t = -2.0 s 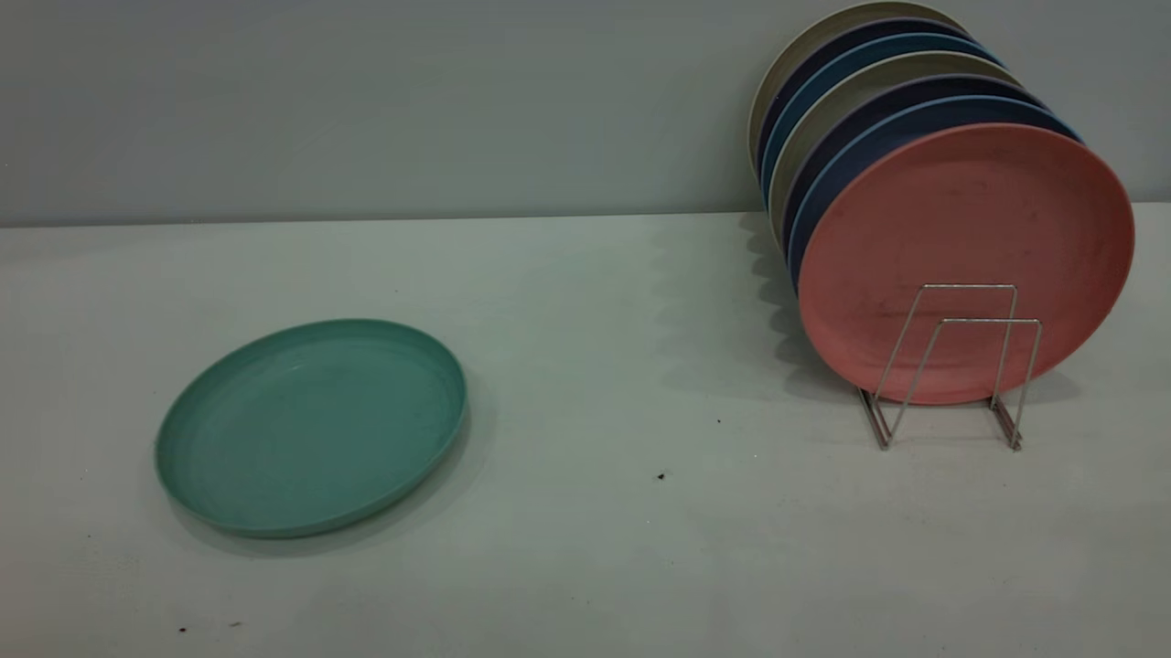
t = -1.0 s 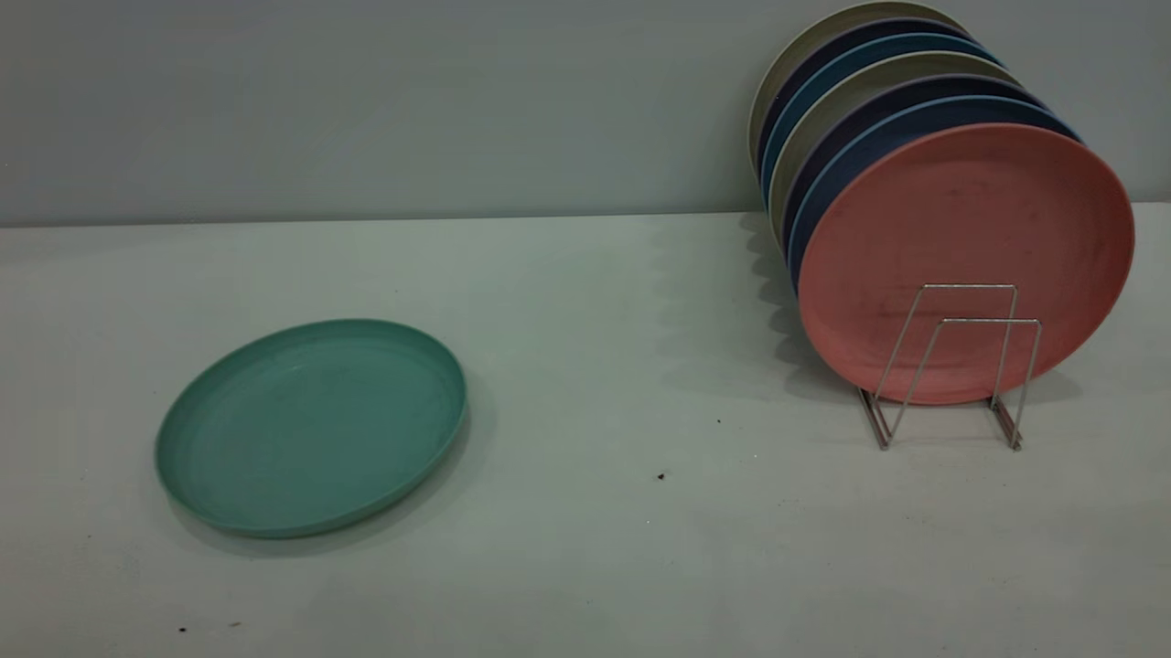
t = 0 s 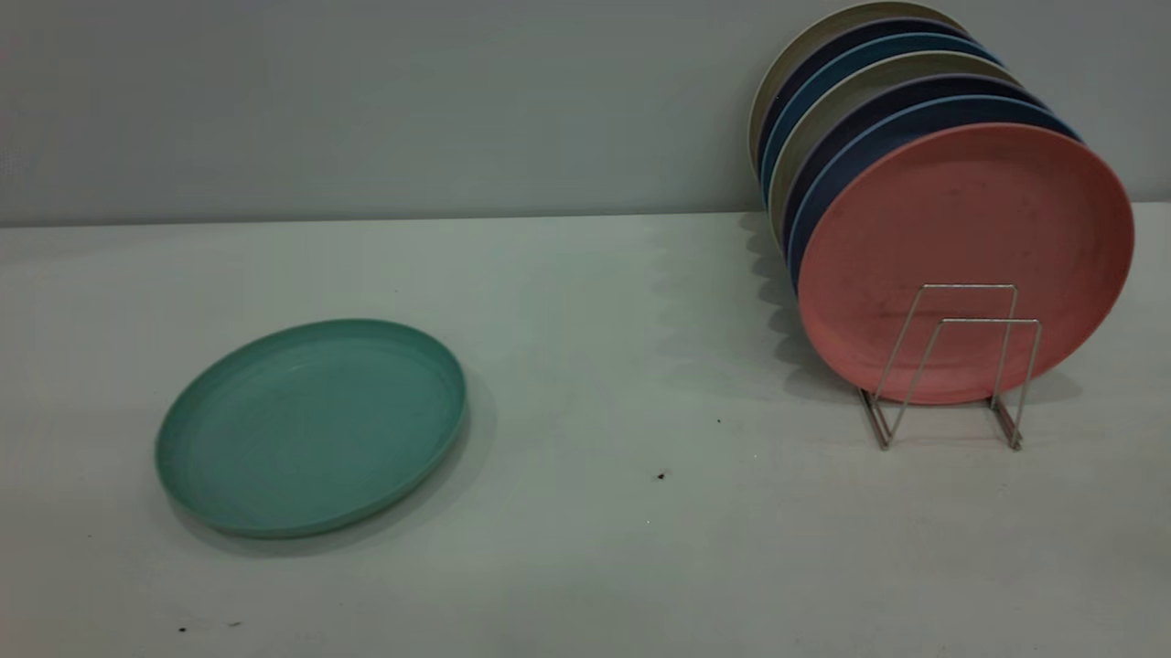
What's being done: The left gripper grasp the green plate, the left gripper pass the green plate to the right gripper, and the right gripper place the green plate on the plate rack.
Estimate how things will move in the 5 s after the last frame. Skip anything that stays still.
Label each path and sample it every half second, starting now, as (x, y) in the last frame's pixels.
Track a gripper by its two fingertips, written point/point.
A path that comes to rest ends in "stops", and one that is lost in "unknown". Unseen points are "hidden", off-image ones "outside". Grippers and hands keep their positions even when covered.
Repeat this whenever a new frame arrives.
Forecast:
green plate: (311, 428) (311, 428) (311, 428) (311, 428) (311, 428) (327, 422) (341, 422) (415, 373) (495, 319) (612, 360) (719, 399)
robot's left gripper: outside outside/(65, 348) (142, 424)/(210, 395) (107, 468)/(169, 428) (154, 489)/(208, 448) (195, 481)/(218, 461) (205, 447)/(207, 446) (252, 316)/(253, 315) (349, 319)/(350, 318) (485, 352)/(486, 351) (549, 381)/(550, 380)
robot's right gripper: outside outside outside outside outside outside outside (1145, 151)/outside (927, 187)/(974, 210) (871, 314)/(912, 336) (880, 321)/(923, 341)

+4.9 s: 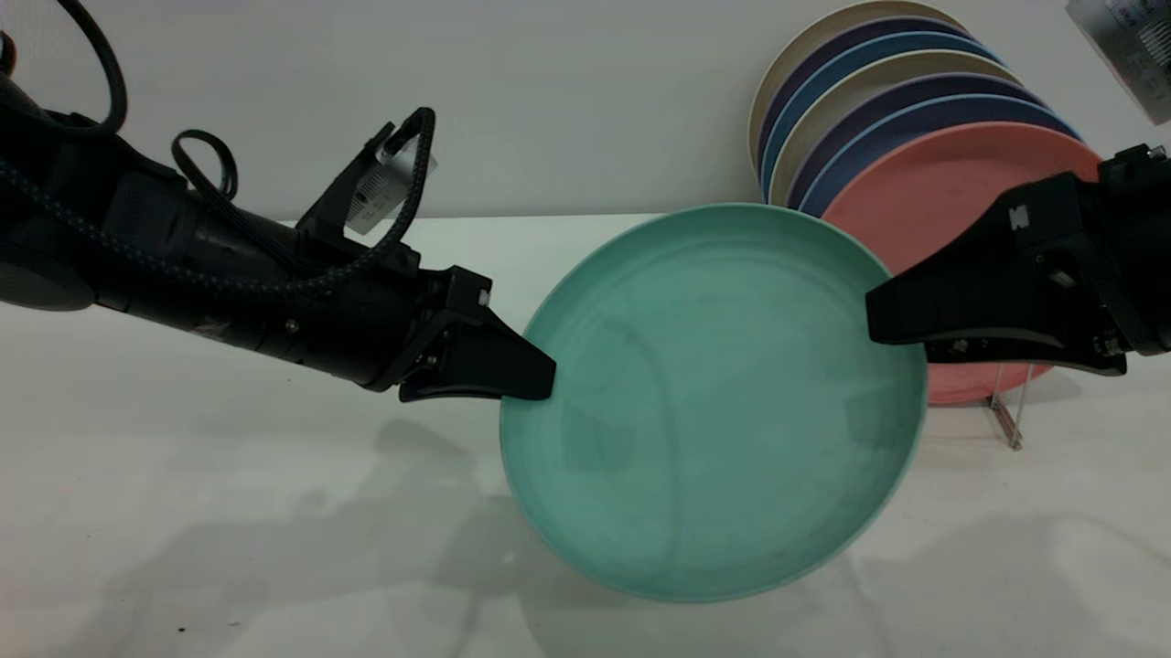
green plate: (714, 402) (746, 383) (767, 370) (786, 369) (816, 380) (846, 392) (905, 372) (960, 278) (1015, 183) (1013, 139) (1018, 140)
robot's left gripper: (545, 381)/(546, 380) (570, 369)/(571, 368) (580, 362)/(582, 361) (591, 343)/(597, 337) (559, 398)/(580, 347) (358, 438)/(385, 409) (185, 432)/(247, 427) (133, 408)/(203, 409) (131, 410)/(201, 411) stops
robot's right gripper: (877, 319)/(919, 339) (888, 326)/(928, 344) (890, 317)/(905, 326) (918, 336)/(925, 339) (908, 337)/(914, 339) (924, 347)/(931, 348) (1004, 259)/(1007, 255) (1108, 95)/(1107, 88) (1069, 26)/(1066, 18) outside (1017, 8)/(1015, 0)

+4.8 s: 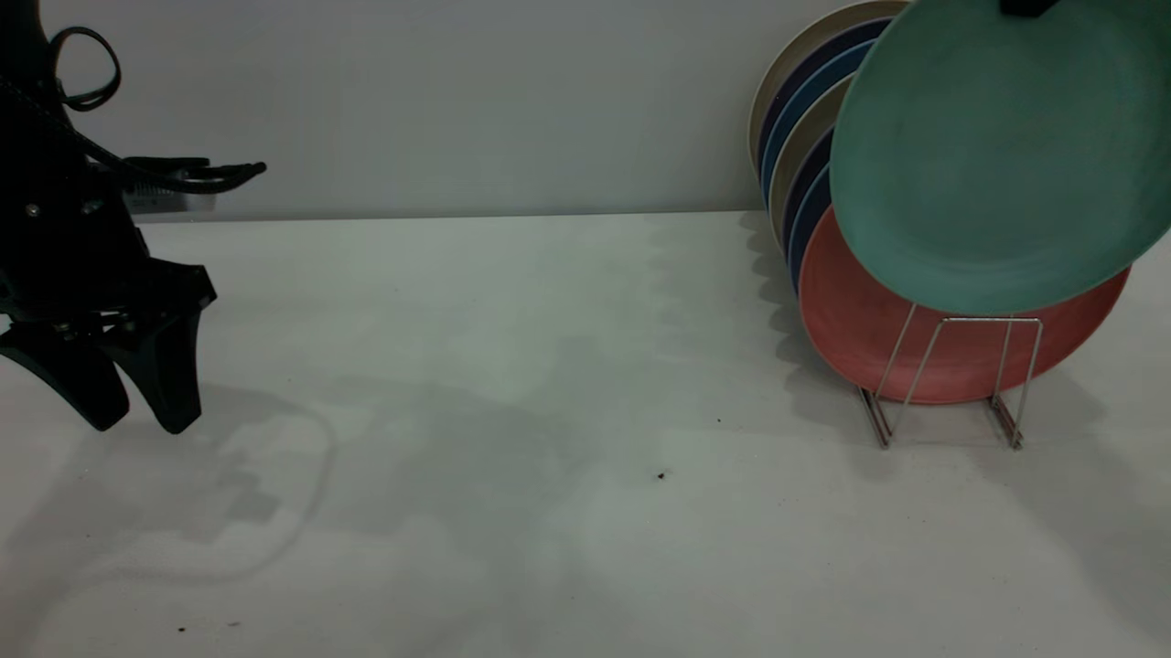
green plate: (1006, 141) (1041, 140) (1025, 159) (1012, 177) (1001, 198) (992, 243) (980, 285) stops
robot's left gripper: (124, 410)/(193, 412) (125, 408)/(194, 411) (128, 405)/(197, 407) (129, 404)/(198, 407) (130, 403)/(198, 405) (133, 398)/(203, 400) (134, 385)/(204, 388) (62, 246)/(139, 254) outside outside outside
robot's right gripper: (1020, 6)/outside (1052, 8)/(1050, 1) (1040, 18)/(1038, 10) (1012, 70)/(1011, 64) (1012, 89)/(1008, 70) (1008, 115)/(1007, 81) (988, 97)/(1025, 77) (1116, 80)/outside outside outside outside

